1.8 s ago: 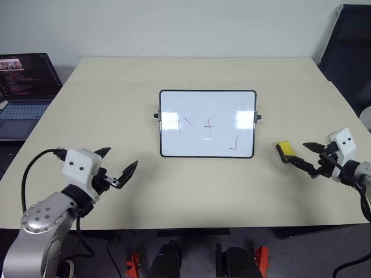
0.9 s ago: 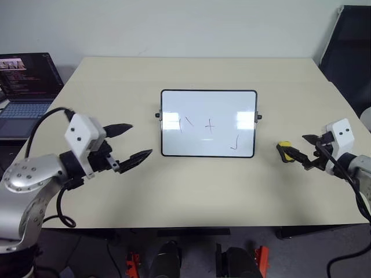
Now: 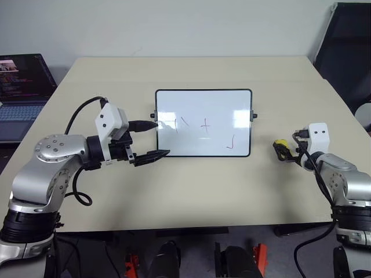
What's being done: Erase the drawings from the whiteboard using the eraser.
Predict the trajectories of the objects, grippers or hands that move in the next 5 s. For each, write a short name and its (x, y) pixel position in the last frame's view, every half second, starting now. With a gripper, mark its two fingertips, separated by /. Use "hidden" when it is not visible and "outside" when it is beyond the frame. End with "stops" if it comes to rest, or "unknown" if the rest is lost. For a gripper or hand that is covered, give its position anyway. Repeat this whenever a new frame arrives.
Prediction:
yellow and black eraser: (283, 150) (284, 149) (263, 142) (248, 137) (238, 136) (234, 139) (233, 145) (237, 144) (235, 141) (232, 145) (237, 141)
left gripper: (158, 125)/(170, 151) (147, 129)/(161, 153) (149, 137)/(163, 160) (155, 146)/(167, 170) (158, 152)/(169, 177) (157, 155)/(168, 179) (156, 157)/(167, 180) (155, 157)/(166, 180) (154, 154)/(166, 177) stops
right gripper: (274, 144)/(296, 136) (276, 145)/(289, 140) (252, 141)/(264, 134) (239, 139)/(250, 130) (234, 139)/(242, 129) (231, 143)/(238, 133) (230, 149)/(235, 138) (233, 149)/(238, 137) (232, 146)/(237, 135) (230, 149)/(234, 138) (234, 145)/(239, 135)

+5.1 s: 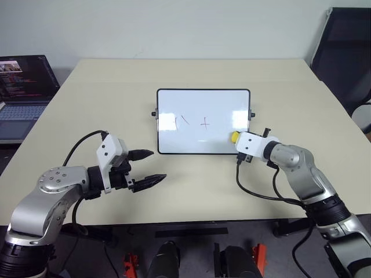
yellow and black eraser: (238, 138) (235, 137) (227, 140) (231, 142) (209, 120) (203, 125) (207, 115) (209, 117) (205, 122) (208, 122) (211, 131)
left gripper: (154, 152)/(167, 175) (141, 142)/(158, 162) (120, 127)/(143, 144) (117, 129)/(140, 144) (118, 128)/(141, 144) (119, 128)/(142, 144) (122, 129)/(144, 145) stops
right gripper: (235, 143)/(241, 133) (228, 140)/(237, 130) (216, 141)/(228, 132) (220, 143)/(232, 134) (203, 123)/(211, 113) (201, 130)/(206, 119) (204, 120)/(210, 110) (206, 123)/(211, 112) (202, 127)/(208, 117) (206, 128)/(210, 117) (208, 136)/(213, 125)

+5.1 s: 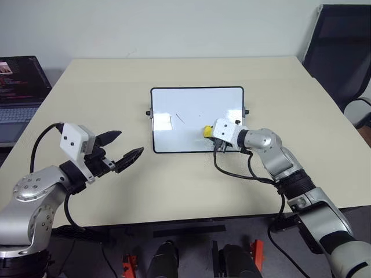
yellow and black eraser: (211, 133) (207, 122) (202, 127) (203, 136) (203, 144) (186, 135) (178, 125) (175, 114) (172, 123) (172, 122) hidden
left gripper: (122, 132)/(144, 148) (119, 133)/(141, 148) (117, 133)/(140, 148) (112, 135)/(135, 150) (108, 137)/(131, 151) (107, 136)/(131, 150) (107, 134)/(131, 149) (110, 135)/(132, 153) stops
right gripper: (209, 138)/(213, 127) (203, 126)/(209, 116) (199, 132)/(205, 121) (195, 140)/(204, 129) (192, 147)/(203, 137) (176, 138)/(187, 127) (174, 130)/(181, 119) (173, 119)/(179, 108) (171, 128)/(175, 117) (169, 127)/(173, 116) (169, 125)/(173, 114)

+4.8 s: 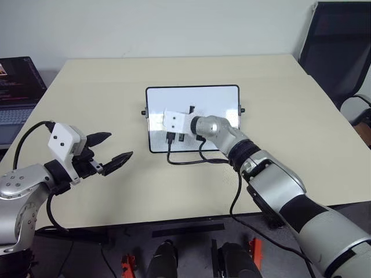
left gripper: (112, 134)/(133, 152) (110, 134)/(132, 151) (108, 134)/(130, 151) (103, 137)/(125, 153) (101, 139)/(123, 155) (101, 138)/(123, 154) (100, 136)/(123, 152) (100, 135)/(123, 151) (100, 133)/(123, 149) stops
right gripper: (168, 127)/(172, 116) (170, 123)/(175, 112) (173, 119)/(178, 108) (178, 123)/(182, 112) (186, 127)/(188, 116) (175, 125)/(178, 115) (163, 122)/(168, 112) (159, 120)/(165, 110) (159, 122)/(163, 112) (161, 118)/(166, 108) (161, 121)/(166, 110)

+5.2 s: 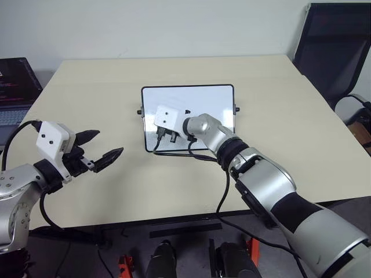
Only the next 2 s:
yellow and black eraser: hidden (194, 116) (263, 145) stops
left gripper: (100, 131)/(123, 148) (121, 123)/(142, 144) (180, 132)/(191, 158) (184, 139)/(193, 165) (179, 145)/(187, 170)
right gripper: (161, 122)/(166, 111) (184, 119)/(196, 111) (254, 145)/(267, 138) (254, 146)/(270, 138) (253, 142)/(275, 135)

